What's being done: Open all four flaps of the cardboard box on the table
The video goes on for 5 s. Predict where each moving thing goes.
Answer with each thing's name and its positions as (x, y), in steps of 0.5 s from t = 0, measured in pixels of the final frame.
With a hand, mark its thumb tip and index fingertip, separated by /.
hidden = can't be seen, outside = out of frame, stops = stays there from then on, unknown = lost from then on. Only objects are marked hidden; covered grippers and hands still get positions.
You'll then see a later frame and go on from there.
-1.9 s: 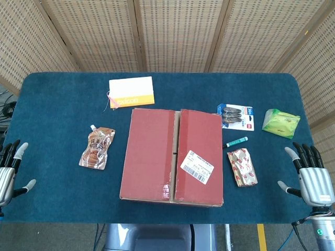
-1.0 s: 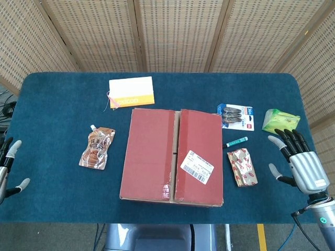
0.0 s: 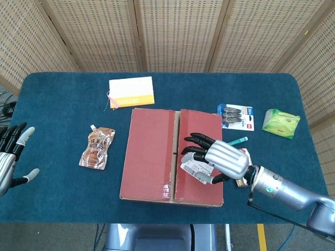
red cardboard box: (173, 157) (173, 157) (173, 157) (173, 157) (173, 157) (174, 156) (174, 156) (183, 155) (185, 155) (193, 156) (183, 158)
left robot hand: (38, 170)/(33, 128) (37, 168)/(32, 126) (36, 169)/(31, 128) (37, 169)/(32, 128) (40, 169)/(35, 128) (41, 168)/(36, 126) (43, 167)/(39, 125) (44, 167)/(40, 125) (46, 169)/(42, 127) (48, 169)/(45, 127) (50, 171)/(48, 130)
right robot hand: (197, 174)/(183, 161) (181, 176)/(164, 164) (177, 174)/(163, 165) (185, 168)/(175, 163) (196, 166)/(181, 157) (210, 159)/(197, 144) (221, 155)/(215, 138) (241, 154)/(237, 127) (259, 145)/(258, 119) (281, 127)/(285, 101) (277, 129)/(275, 101)

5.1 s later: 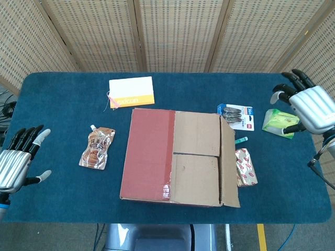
left robot hand: (50, 172)/(49, 131) (76, 175)/(92, 140) (110, 176)/(139, 151) (143, 183)/(177, 167) (155, 189)/(188, 176) (158, 185)/(190, 171) (176, 197)/(186, 174) (177, 201)/(183, 180) (178, 200)/(182, 180) (172, 196)/(176, 175) (161, 190)/(165, 166)
right robot hand: (275, 130)/(272, 102) (258, 142)/(259, 116) (256, 148)/(259, 123) (261, 149)/(265, 123) (264, 149)/(269, 123) (267, 147)/(272, 123) (267, 146)/(273, 122) (269, 147)/(274, 122) (269, 147)/(275, 123) (269, 146)/(275, 122) (269, 143)/(275, 118)

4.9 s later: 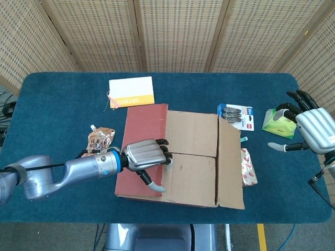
red cardboard box: (181, 157) (178, 157) (176, 156) (167, 154) (152, 152) (162, 158) stops
left robot hand: (164, 190)/(168, 167) (149, 186)/(154, 162) (131, 185)/(137, 158) (104, 187)/(112, 158) (75, 188)/(81, 162) (63, 188)/(70, 165) (89, 178)/(97, 154) (91, 164)/(101, 137) (70, 156)/(78, 125) (57, 157)/(63, 125) (56, 157)/(62, 127)
right robot hand: (269, 144)/(275, 119) (269, 139)/(274, 114) (268, 134)/(274, 109) (266, 132)/(272, 106) (261, 132)/(266, 107) (259, 134)/(263, 109) (256, 141)/(258, 113) (236, 153)/(230, 115) (212, 161)/(205, 119) (203, 159)/(194, 120) (202, 159)/(193, 121)

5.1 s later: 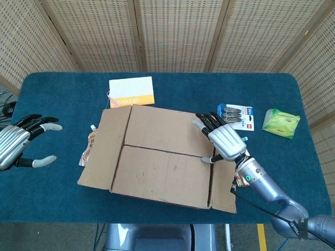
red cardboard box: (163, 158) (163, 158) (163, 158) (163, 158) (163, 157) (164, 154) (165, 147) (165, 142) (164, 154) stops
left robot hand: (55, 157)/(61, 128) (57, 158)/(63, 129) (55, 159)/(63, 130) (56, 160)/(64, 131) (58, 161)/(66, 132) (58, 162)/(66, 133) (57, 163)/(65, 134) (59, 165)/(65, 136) (73, 167)/(81, 139) (111, 163)/(118, 141) (144, 161)/(147, 144)
right robot hand: (202, 159)/(193, 121) (202, 162)/(192, 124) (203, 159)/(194, 123) (207, 154)/(197, 118) (211, 143)/(202, 104) (216, 121)/(210, 79) (223, 97)/(222, 53) (233, 88)/(235, 46) (241, 91)/(245, 49) (260, 104)/(266, 61) (267, 108)/(275, 65)

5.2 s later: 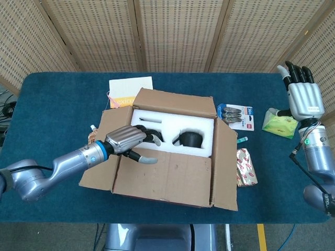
red cardboard box: (164, 152) (164, 152) (164, 152) (164, 152) (164, 152) (164, 152) (164, 152) (164, 152) (164, 152) (164, 155) (163, 162)
left robot hand: (157, 161)/(159, 145) (167, 163)/(166, 147) (170, 168)/(167, 152) (170, 168)/(168, 152) (171, 166)/(171, 152) (171, 163)/(173, 152) (168, 161)/(174, 155) (166, 163)/(177, 161) (160, 173)/(178, 175) (150, 196)/(173, 201) (138, 225)/(160, 230)
right robot hand: (270, 109)/(278, 67) (275, 111)/(284, 68) (280, 110)/(290, 68) (281, 110)/(292, 68) (281, 109)/(293, 67) (283, 105)/(297, 62) (284, 100)/(297, 56) (282, 96)/(296, 50) (280, 93)/(293, 47) (277, 92)/(288, 47) (275, 95)/(286, 49)

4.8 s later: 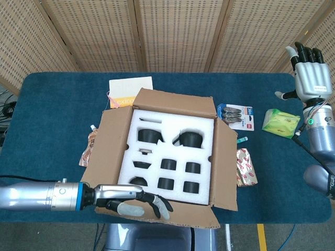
red cardboard box: (163, 159) (163, 167) stops
left robot hand: (143, 212)/(168, 219) (130, 245)/(149, 247) (111, 224)/(129, 205) (73, 183)/(78, 157) (40, 169)/(36, 144) (55, 165)/(50, 139) (65, 166)/(59, 139) (69, 169)/(62, 139) (72, 170)/(65, 138) (72, 176)/(68, 139) (59, 178)/(49, 141)
right robot hand: (276, 93)/(287, 48) (274, 97)/(285, 52) (270, 109)/(281, 67) (272, 132)/(280, 92) (276, 145)/(285, 107) (283, 144)/(295, 105) (287, 144)/(299, 105) (288, 146)/(299, 106) (287, 146)/(298, 107) (285, 149)/(295, 110) (281, 156)/(289, 118)

